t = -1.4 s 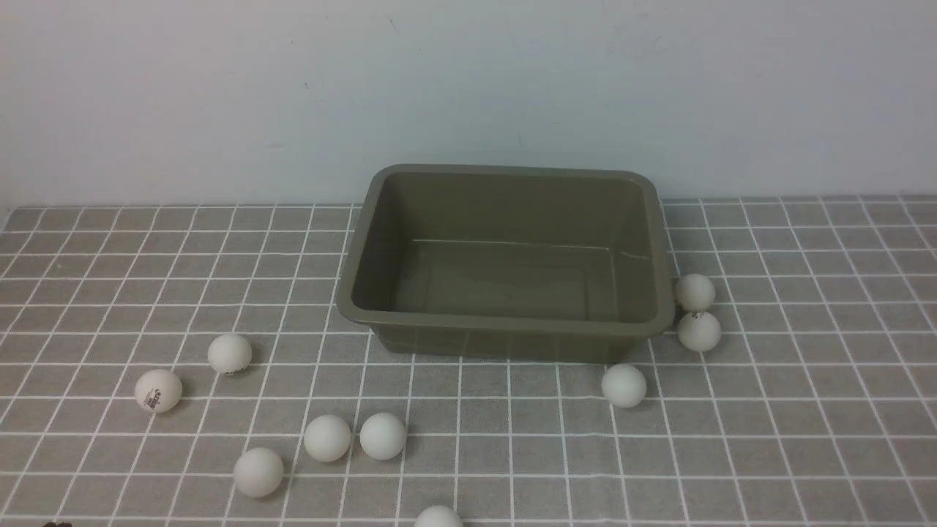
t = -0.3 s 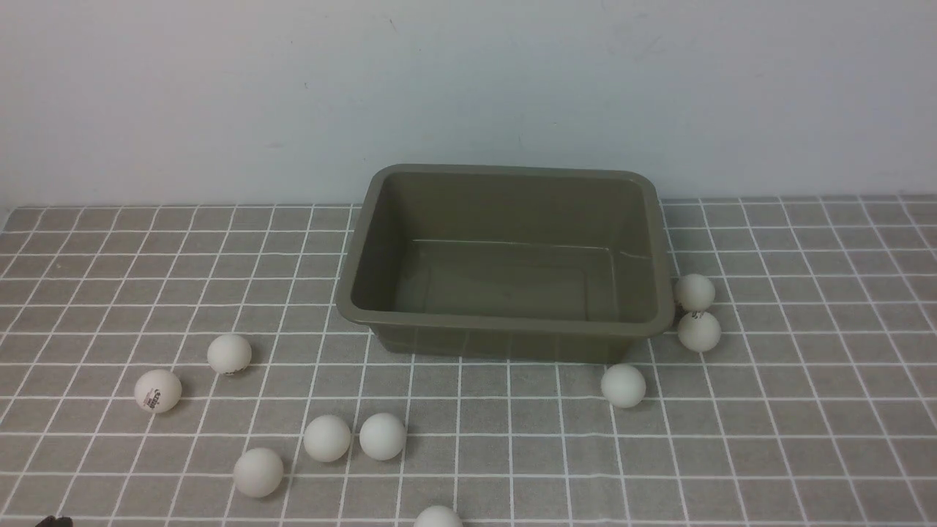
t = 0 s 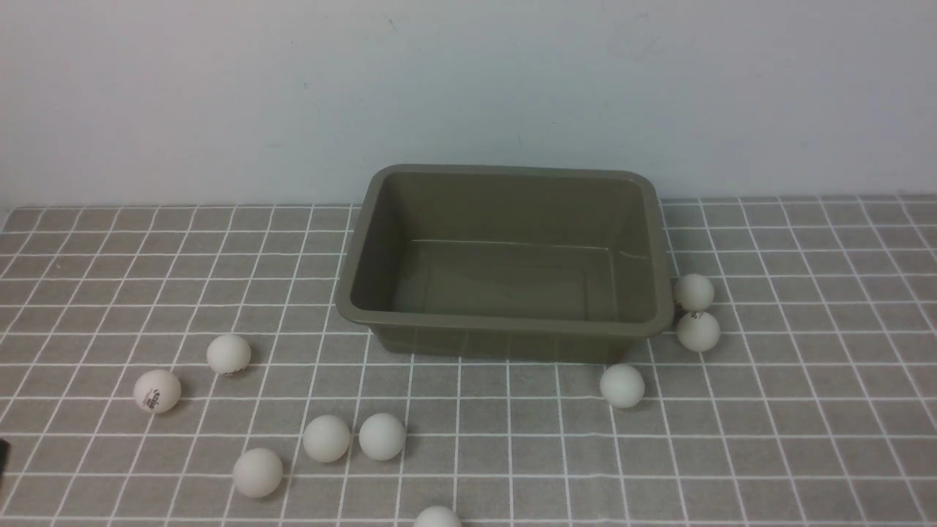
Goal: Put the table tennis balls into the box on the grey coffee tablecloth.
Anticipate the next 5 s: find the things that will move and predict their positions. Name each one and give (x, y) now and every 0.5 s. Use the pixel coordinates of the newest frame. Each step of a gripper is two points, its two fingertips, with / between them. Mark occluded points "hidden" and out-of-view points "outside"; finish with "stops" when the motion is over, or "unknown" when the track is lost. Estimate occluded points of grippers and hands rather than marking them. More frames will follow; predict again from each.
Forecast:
white table tennis ball: (258, 473) (258, 473) (258, 473) (258, 473) (305, 397) (352, 320) (403, 261) (468, 268) (528, 267) (553, 262) (503, 272)
white table tennis ball: (700, 331) (700, 331) (700, 331) (700, 331) (700, 331) (700, 331) (702, 331) (715, 330) (671, 271) (570, 230) (570, 279)
white table tennis ball: (158, 391) hidden hidden hidden hidden hidden (158, 391) (158, 391) (158, 391) (158, 391) (185, 354)
robot's left gripper: outside (46, 344)/(46, 344) (220, 509)/(220, 509) (238, 446)/(249, 449) (235, 465)/(283, 475) (267, 337)/(304, 345) (396, 254)/(433, 263) (295, 177)/(299, 177) (94, 356)/(96, 355) (116, 377)/(183, 373) (144, 403)/(183, 401)
robot's right gripper: outside outside outside outside outside outside (772, 298)/(806, 303) (679, 320)/(728, 324) (675, 247)/(712, 253) (549, 178)/(605, 177) (729, 102)/(753, 99)

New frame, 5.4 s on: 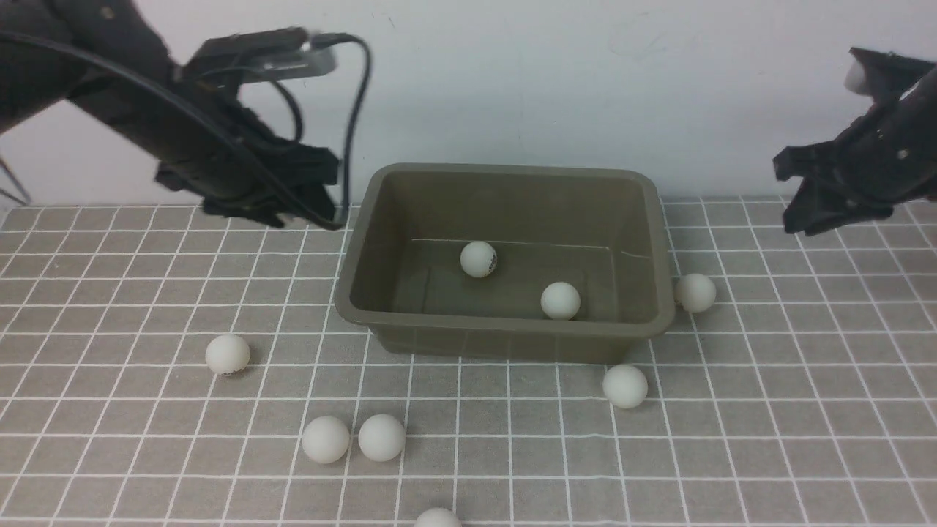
white table tennis ball: (479, 259) (491, 265) (498, 263) (499, 251) (495, 244) (477, 244) (466, 242) (474, 244) stops
white table tennis ball: (561, 300) (530, 306) (508, 310) (502, 308) (496, 306) (503, 301) (504, 297) (470, 294) (436, 291) (415, 291) (408, 274)
white table tennis ball: (290, 206) (400, 278) (458, 321) (440, 322) (427, 324) (466, 327) (504, 328) hidden hidden (533, 325) (533, 331)
white table tennis ball: (695, 293) (711, 265) (699, 264) (647, 303) (605, 334) (608, 335) (611, 335) hidden hidden hidden hidden
white table tennis ball: (230, 353) (230, 353) (231, 347) (233, 334) hidden hidden (419, 252) (418, 246) (418, 241) stops
white table tennis ball: (625, 385) (625, 385) (625, 385) (625, 385) (625, 385) hidden hidden hidden hidden (601, 247) (594, 261)
white table tennis ball: (326, 438) (326, 438) (326, 438) (326, 438) (326, 438) (327, 438) (328, 438) hidden hidden (375, 277) (401, 309)
white table tennis ball: (438, 526) (438, 526) (438, 526) (438, 526) (438, 526) (438, 526) (438, 526) (438, 526) (438, 526) hidden (427, 508)
robot's left gripper: (274, 224)/(311, 223) (372, 258)/(424, 266) (137, 313)/(138, 313) (192, 347)/(249, 348) (238, 299)/(272, 303) (389, 262)/(437, 276) (252, 281)/(252, 281) (292, 410)/(319, 416) (302, 441)/(335, 449) (350, 258)/(383, 270) (336, 266)/(358, 271)
robot's right gripper: (797, 222)/(808, 224) (675, 289)/(727, 299) (658, 138)/(693, 142) (615, 186)/(667, 178) (729, 326)/(735, 325) (614, 398)/(672, 387) (630, 383)/(666, 376) (561, 204)/(612, 200) (585, 302)/(586, 301) (437, 507)/(469, 464) (431, 520)/(449, 498)

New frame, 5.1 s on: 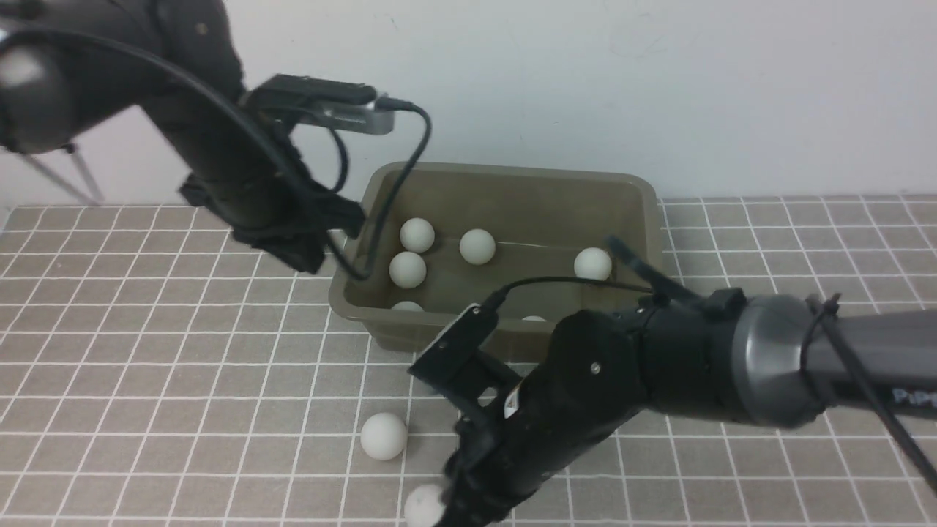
white table tennis ball: (407, 269) (406, 294) hidden hidden (395, 322) (398, 302) (411, 284) stops
white table tennis ball: hidden hidden hidden (568, 337) (568, 337) (568, 337) (568, 337) (568, 337) (568, 337) (582, 337) (600, 338)
white table tennis ball: (593, 265) hidden hidden (589, 283) (589, 274) (589, 296) stops
white table tennis ball: (407, 318) (461, 321) (488, 322) (488, 322) (488, 322) (488, 322) (488, 322) (488, 322) (488, 322) (501, 306) (518, 285)
white table tennis ball: (382, 436) (379, 432) (378, 412) (389, 291) (422, 285) (558, 249) (595, 257) (598, 259) stops
white table tennis ball: (427, 508) (400, 471) (392, 474) (389, 473) (389, 473) (389, 473) (389, 473) hidden hidden hidden (520, 250)
robot's left gripper: (312, 264)/(316, 265) (333, 360)/(343, 362) (364, 427)/(414, 438) (381, 284)/(416, 293) (408, 223)/(454, 233) (329, 290)/(329, 290) (371, 441)/(396, 454) (383, 449)/(417, 467) (458, 158)/(496, 175) (422, 137)/(435, 142) (212, 198)/(212, 198)
robot's right gripper: (449, 499)/(454, 493) (492, 388)/(501, 380) (537, 315)/(563, 295) (630, 293)/(650, 278) outside outside outside outside outside stops

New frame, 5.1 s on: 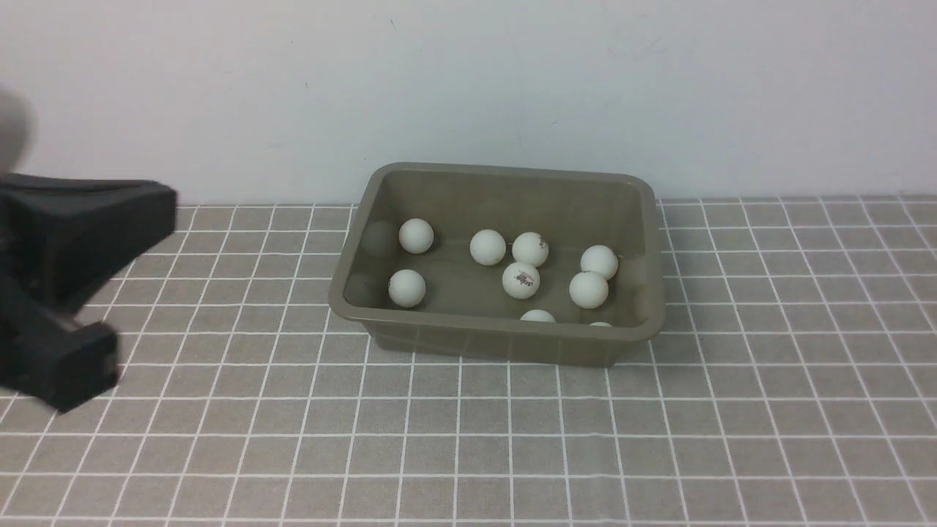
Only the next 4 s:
white table tennis ball: (488, 247) (514, 246) (521, 250) stops
white table tennis ball: (521, 280) (534, 268) (549, 275) (549, 286) stops
white table tennis ball: (530, 249) (565, 247) (558, 249) stops
robot's left gripper: (166, 205)/(166, 205) outside outside stops

